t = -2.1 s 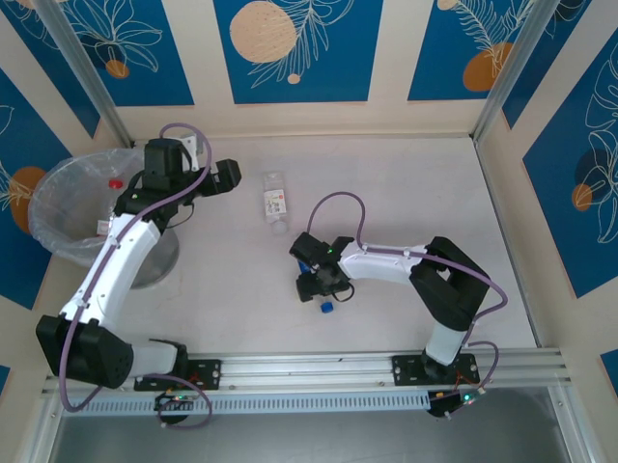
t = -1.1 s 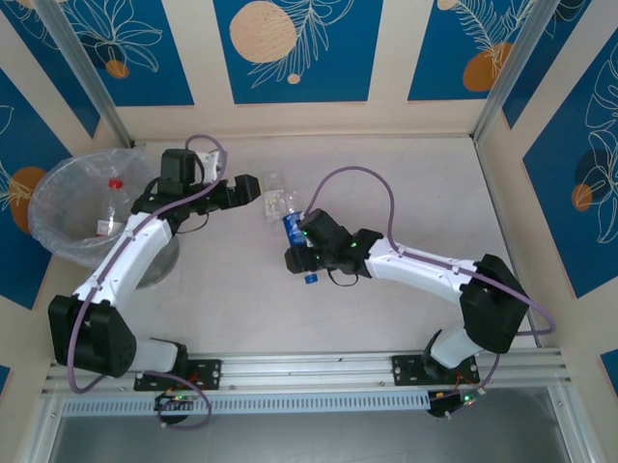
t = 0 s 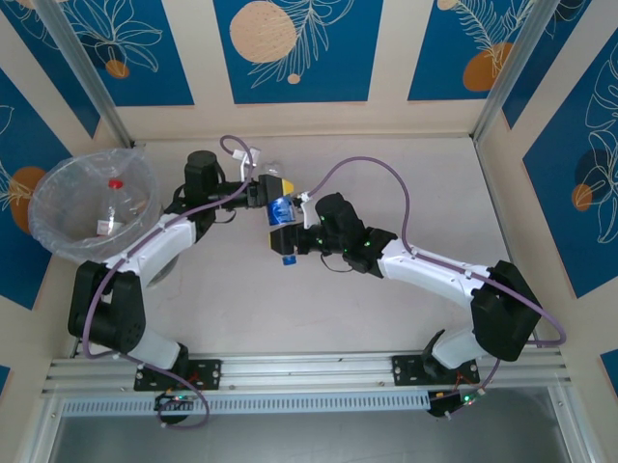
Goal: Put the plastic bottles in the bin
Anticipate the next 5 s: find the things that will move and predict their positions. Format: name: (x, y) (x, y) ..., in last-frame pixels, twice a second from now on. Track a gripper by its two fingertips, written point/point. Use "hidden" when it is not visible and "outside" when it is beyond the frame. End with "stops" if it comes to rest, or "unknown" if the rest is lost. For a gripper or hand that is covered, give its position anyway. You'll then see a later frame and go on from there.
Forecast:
Pepsi bottle with blue label and cap: (281, 210) (279, 206) (280, 204) (280, 202) (279, 200) (276, 199) (261, 196) (230, 188) (181, 160) (134, 139) (108, 154)
robot's left gripper: (286, 193)/(293, 189) (290, 188)/(294, 186) (292, 187)/(295, 185) (291, 186)/(295, 184) (288, 186)/(295, 183) (285, 185)/(293, 182) (273, 185)/(283, 183) (230, 172)/(244, 168) (187, 144)/(203, 139) (125, 116)/(143, 108) (79, 130)/(102, 121)
robot's right gripper: (270, 237)/(285, 233) (268, 233)/(282, 228) (268, 230)/(283, 225) (266, 231)/(289, 224) (274, 240)/(300, 233) (286, 237)/(311, 227) (308, 228)/(336, 228) (315, 226)/(343, 231) (316, 220)/(345, 227) stops

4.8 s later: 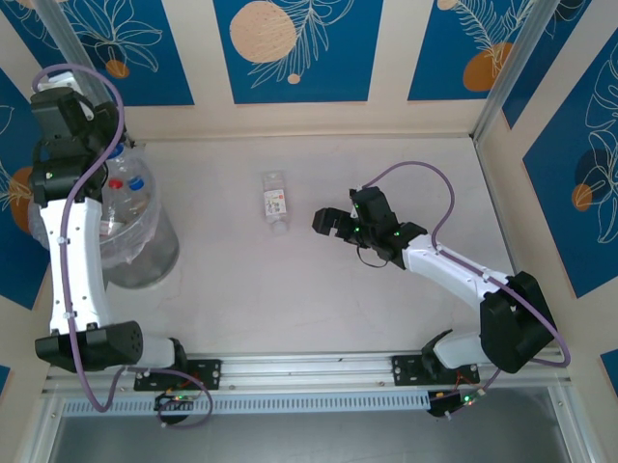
Pepsi bottle with blue label and cap: (107, 141) (109, 178) (109, 202) (107, 218) hidden (99, 221) stops
robot's left gripper: (84, 121)/(106, 112) (87, 168)/(109, 157) (91, 196)/(113, 181) (80, 198)/(114, 172) (135, 168)/(175, 154) (222, 169)/(260, 168) (249, 183)/(282, 180) (262, 191)/(293, 189) (261, 208)/(290, 204) (261, 206)/(287, 204) (263, 205)/(283, 205)
robot's right gripper: (319, 220)/(348, 228) (319, 221)/(348, 228) (318, 221)/(347, 230) (318, 221)/(347, 230) (320, 220)/(349, 230) (334, 219)/(363, 231) (344, 217)/(375, 229) (346, 223)/(377, 235) stops

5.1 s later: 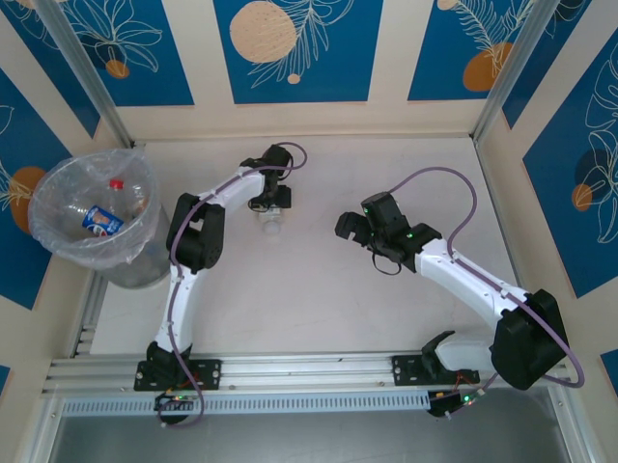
clear bottle with white label and cap: (270, 203) (270, 204) (263, 188) (238, 164) (161, 158) (101, 172) (84, 196) hidden hidden (76, 231) (76, 231)
robot's left gripper: (263, 205)/(283, 205) (263, 205)/(283, 205) (264, 194)/(284, 194) (245, 157)/(268, 157) (146, 149)/(172, 142) (65, 156)/(95, 146) (51, 181)/(82, 177) (35, 165)/(81, 162) (58, 161)/(104, 148) (165, 162)/(204, 162) (188, 205)/(222, 209)
robot's right gripper: (345, 226)/(376, 238) (345, 221)/(376, 234) (348, 219)/(378, 232) (347, 215)/(377, 228) (339, 211)/(369, 223) (331, 209)/(361, 220) (330, 205)/(360, 215) (332, 204)/(362, 213) (336, 203)/(366, 212) (383, 191)/(417, 203) (424, 215)/(456, 230)

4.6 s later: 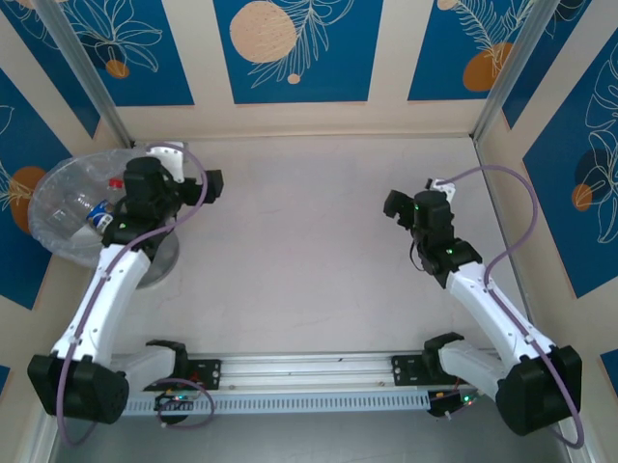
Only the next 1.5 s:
robot's left gripper: (178, 170)/(216, 172) (189, 211)/(222, 215) (191, 225)/(223, 229) (186, 222)/(219, 224)
robot's right gripper: (398, 195)/(432, 208) (423, 222)/(455, 236) (403, 220)/(434, 225) (394, 215)/(425, 216)

